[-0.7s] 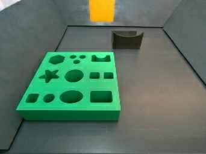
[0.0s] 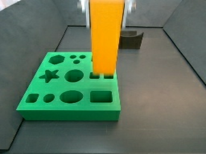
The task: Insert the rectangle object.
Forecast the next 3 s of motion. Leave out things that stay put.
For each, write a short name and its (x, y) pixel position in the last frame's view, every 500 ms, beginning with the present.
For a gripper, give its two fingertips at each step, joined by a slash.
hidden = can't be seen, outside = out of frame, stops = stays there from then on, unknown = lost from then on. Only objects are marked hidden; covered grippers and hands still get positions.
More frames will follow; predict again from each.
orange rectangular block: (106, 34) (105, 56) (103, 60) (100, 64) (101, 68) (104, 77) (103, 86)
robot gripper: (89, 27)/(123, 28) (88, 50)/(123, 52) (86, 55)/(120, 56) (83, 59)/(117, 59) (85, 64)/(118, 65) (89, 75)/(121, 76) (88, 83)/(118, 84)

